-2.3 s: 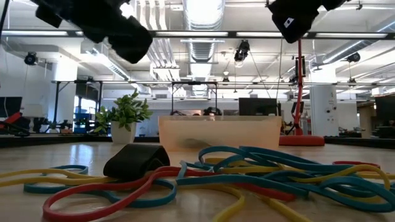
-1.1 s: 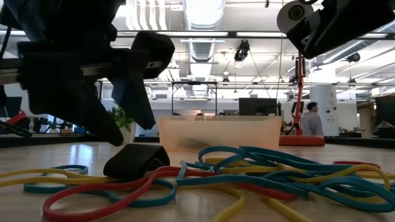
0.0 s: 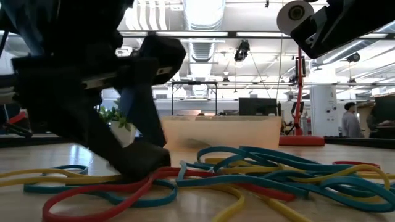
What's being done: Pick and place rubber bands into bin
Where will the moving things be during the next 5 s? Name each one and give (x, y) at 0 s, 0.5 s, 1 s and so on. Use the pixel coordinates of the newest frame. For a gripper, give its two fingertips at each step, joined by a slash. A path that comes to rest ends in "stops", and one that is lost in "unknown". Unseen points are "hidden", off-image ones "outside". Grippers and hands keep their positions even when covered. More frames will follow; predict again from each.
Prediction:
wide black band: (141, 160) (152, 160) (156, 160) (157, 158) (162, 160) (172, 98) (181, 48) (187, 50) (191, 73) (193, 82) (194, 97)
robot's left gripper: (159, 147)/(131, 161) (170, 131)/(144, 145) (170, 136)/(145, 148) (160, 143)/(159, 143) (161, 170)/(158, 171) (170, 120)/(170, 120) (179, 43)/(179, 43) (185, 52)/(185, 52) (189, 73)/(189, 73) (188, 78)/(188, 78) (191, 95)/(191, 95)
robot's right gripper: (323, 50)/(316, 54) (331, 55)/(324, 59) (332, 59)/(325, 62) (332, 59)/(325, 63) (332, 59)/(325, 62) (333, 62)/(326, 65) (333, 62)/(326, 65) (334, 63)/(327, 66) (335, 66)/(328, 69) (336, 69)/(329, 72) (339, 78)/(332, 80)

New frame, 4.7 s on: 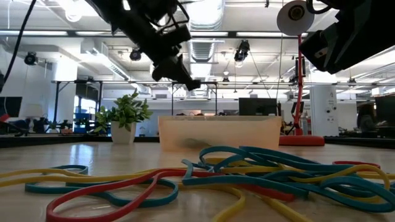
wide black band: (193, 84) (194, 101) hidden hidden hidden hidden hidden hidden hidden hidden hidden
red rubber band: (356, 166) (356, 166) (356, 166) (356, 166) (356, 166) (353, 166) (347, 165) (318, 163) (306, 162) (300, 155) (284, 139)
robot's left gripper: (190, 83)/(190, 83) (191, 96)/(191, 98) (185, 83)/(182, 84) (178, 66)/(173, 65) (173, 68)/(168, 67) (149, 53)/(141, 48) outside outside (108, 15)/(97, 7) stops
robot's right gripper: (337, 70)/(330, 73) (340, 80)/(333, 82) (339, 84)/(333, 87) (337, 132)/(329, 132) (372, 153)/(343, 151) (389, 178)/(344, 170) (345, 185)/(308, 172) (316, 183)/(289, 175) (307, 181)/(295, 178) (297, 166)/(297, 166) (282, 121)/(282, 121)

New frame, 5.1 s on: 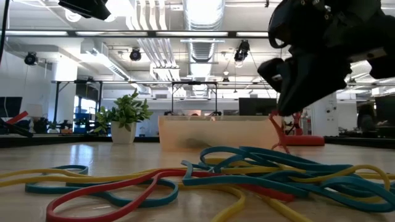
red rubber band: (281, 136) (252, 86) (233, 59) (231, 97) hidden hidden hidden hidden hidden hidden hidden
yellow rubber band: (75, 177) (75, 177) (75, 177) (75, 177) (75, 177) (75, 177) (75, 177) (75, 177) (75, 176) (90, 159) (129, 104)
robot's left gripper: (109, 16)/(98, 9) (110, 16)/(99, 9) (109, 17)/(98, 10) (104, 37)/(93, 32) (112, 30)/(102, 25) (104, 61)/(90, 58) (69, 112)/(41, 109) (79, 148)/(52, 150) (74, 173)/(54, 176) (72, 158)/(72, 158) (142, 35)/(142, 35)
robot's right gripper: (280, 115)/(280, 115) (253, 60)/(253, 60) (231, 41)/(231, 41) (233, 79)/(233, 79) (230, 77)/(230, 79) (235, 78)/(231, 83) (251, 55)/(238, 65) (263, 43)/(245, 55) (272, 35)/(251, 50) (273, 35)/(253, 50) (284, 32)/(261, 48)

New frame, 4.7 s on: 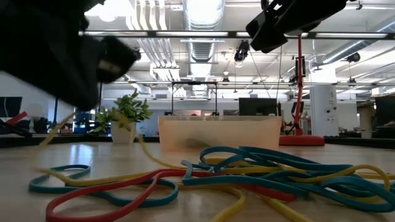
yellow rubber band: (101, 150) (148, 74) (178, 84) hidden hidden hidden hidden hidden hidden hidden hidden
robot's left gripper: (96, 107)/(96, 107) (159, 20)/(159, 20) (181, 53)/(181, 53) (189, 83)/(189, 83) (191, 87)/(191, 91) (186, 55)/(185, 56) (170, 28)/(167, 26) (164, 18)/(160, 15) stops
robot's right gripper: (276, 33)/(255, 48) (286, 31)/(262, 47) (290, 28)/(266, 45) (304, 39)/(281, 56) (348, 40)/(313, 63) (389, 159)/(340, 159) (366, 185)/(330, 175) outside/(346, 193) (329, 192)/(310, 175) (328, 193)/(310, 177) (345, 200)/(328, 189)

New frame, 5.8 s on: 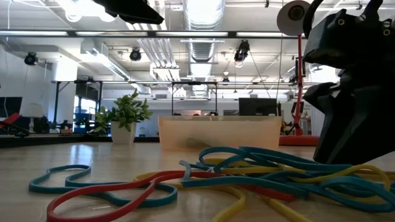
yellow rubber band: (349, 174) (352, 174) hidden hidden hidden (230, 88) hidden hidden hidden hidden hidden
robot's left gripper: (162, 21)/(158, 17) (162, 21)/(158, 18) (162, 21)/(158, 18) (163, 20)/(158, 17) (163, 20)/(158, 17) (163, 20)/(158, 17) (163, 20)/(158, 17) (164, 17)/(160, 14) (163, 20)/(158, 17) (127, 51)/(109, 42) (116, 108)/(86, 102)
robot's right gripper: (393, 217)/(370, 204) outside outside (331, 88)/(331, 88) (244, 47)/(244, 47) (220, 58)/(220, 58) (232, 88)/(232, 88) (231, 101)/(231, 100) (230, 101)/(230, 100) (260, 78)/(252, 82) (293, 48)/(280, 56)

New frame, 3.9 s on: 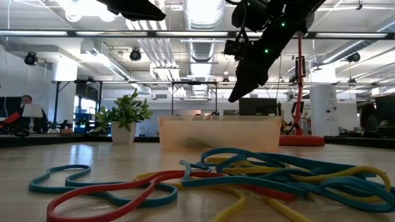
teal rubber band: (102, 186) (102, 186) (102, 186) (102, 186) (102, 186) (104, 182) (113, 164) (122, 145) (134, 122) (157, 91) (180, 69)
red rubber band: (162, 194) (162, 194) (162, 194) (162, 194) (162, 194) (163, 192) (169, 186) (174, 180) (183, 178) stops
robot's left gripper: (164, 18)/(160, 14) (133, 39)/(119, 31) (118, 91)/(89, 83) (108, 151)/(81, 154) (95, 158)/(74, 160) (79, 185)/(60, 188) outside (108, 140)/(108, 140) (141, 71)/(141, 71) (160, 38)/(160, 38) (179, 26)/(179, 26)
robot's right gripper: (230, 102)/(231, 100) (252, 85)/(246, 88) (289, 48)/(277, 56) (312, 54)/(297, 63) (323, 45)/(307, 54) (322, 43)/(306, 53) (328, 41)/(313, 50) (327, 43)/(314, 51) (323, 44)/(312, 51) stops

